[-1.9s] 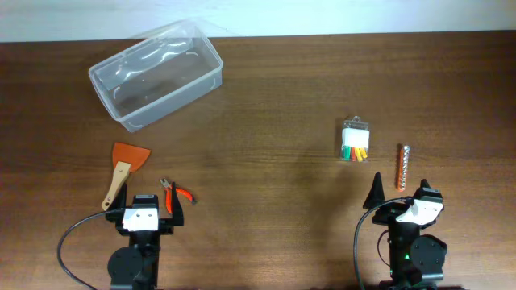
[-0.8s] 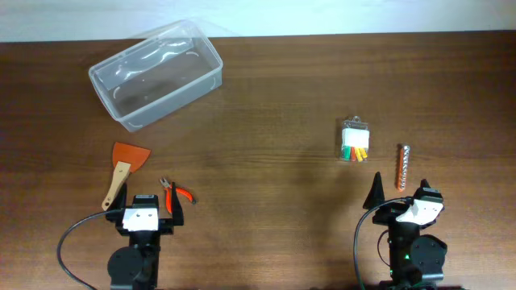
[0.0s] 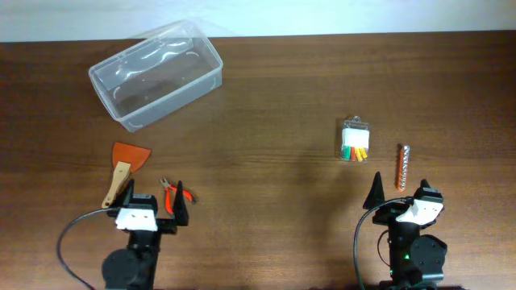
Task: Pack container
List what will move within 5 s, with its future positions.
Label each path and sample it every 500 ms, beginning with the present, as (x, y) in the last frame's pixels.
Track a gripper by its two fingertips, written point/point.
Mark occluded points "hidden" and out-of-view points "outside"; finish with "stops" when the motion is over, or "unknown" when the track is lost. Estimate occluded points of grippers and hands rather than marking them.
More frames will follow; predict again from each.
clear plastic container: (156, 77) (156, 77) (156, 77) (156, 77) (156, 77) (156, 77) (157, 77) (158, 72) (169, 52) (206, 44) (247, 85)
robot's left gripper: (133, 179)/(177, 181) (102, 78)/(157, 79) (120, 52)/(167, 49) (68, 91)/(101, 66) (78, 110)/(113, 90) (94, 114)/(123, 97) (109, 112)/(118, 106) (115, 107)/(116, 106) (118, 85)/(119, 84) (153, 69)/(154, 69) (182, 99)/(183, 98)

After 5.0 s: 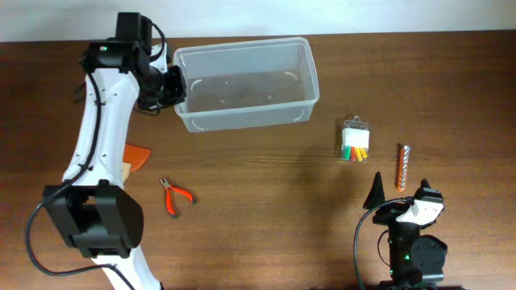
clear plastic container: (247, 85) (244, 88) (250, 108) (252, 118) stops
robot's left gripper: (182, 99)/(183, 98) (180, 96)/(182, 96) (190, 112)/(191, 112) (194, 129)/(195, 129) (189, 130)/(201, 128) (158, 84)/(178, 83) (107, 103)/(137, 100) (91, 141)/(130, 138) (73, 175)/(120, 170) (85, 174)/(126, 178) (95, 180)/(132, 183)

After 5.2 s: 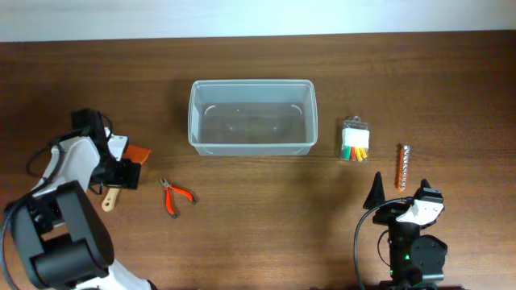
orange scraper with wooden handle: (124, 171) (124, 171) (125, 171) (126, 171) (126, 170) (121, 162) (104, 108) (143, 97) (201, 101) (251, 105) (250, 111)
robot's left gripper: (99, 183)/(134, 185) (102, 181)/(136, 183) (106, 179)/(138, 180) (117, 180)/(134, 180) (120, 181)/(130, 181) (119, 178)/(123, 178) (95, 126)/(99, 126) (152, 62)/(158, 64) (237, 72)/(241, 75) (234, 116)/(238, 120) (232, 122)/(235, 126)

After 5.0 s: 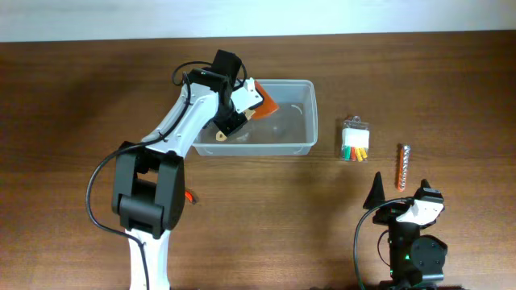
orange scraper with wooden handle: (250, 111) (250, 113) (248, 122) (247, 128) stops
robot's left gripper: (232, 122)/(235, 126) (231, 126)/(234, 129) (231, 128)/(234, 132) (225, 119)/(240, 137) (211, 61)/(243, 82) (142, 54)/(184, 56) (121, 100)/(161, 83) (118, 131)/(160, 116) (143, 199)/(178, 185) (160, 203)/(174, 198) (166, 202)/(178, 197)

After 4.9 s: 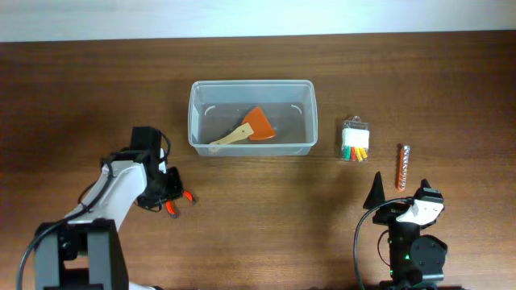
orange-handled pliers: (176, 197) (176, 197) (176, 195) (176, 193) (164, 145) (193, 104) (238, 99) (239, 122) (246, 131) (249, 135) (249, 135)
robot's left gripper: (165, 200)/(178, 195) (165, 207)/(177, 202) (168, 203)/(171, 202) (168, 200)/(170, 199) (155, 152)/(158, 151) (187, 104)/(190, 105) (228, 101)/(231, 102) (232, 120)/(234, 121) (223, 121)/(241, 125) (165, 62)/(196, 62) (56, 75)/(101, 59)

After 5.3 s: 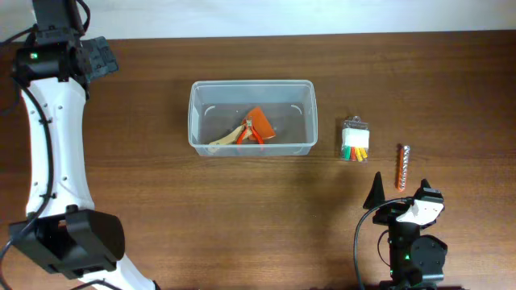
robot's right gripper: (379, 174)/(421, 180) (379, 174)/(421, 180) (381, 171)/(424, 177) (395, 104)/(447, 105) (374, 59)/(423, 57) (353, 88)/(392, 89) (359, 113)/(397, 116) (347, 125)/(383, 127) (343, 134)/(378, 137) (341, 140)/(375, 142) (340, 140)/(374, 143)

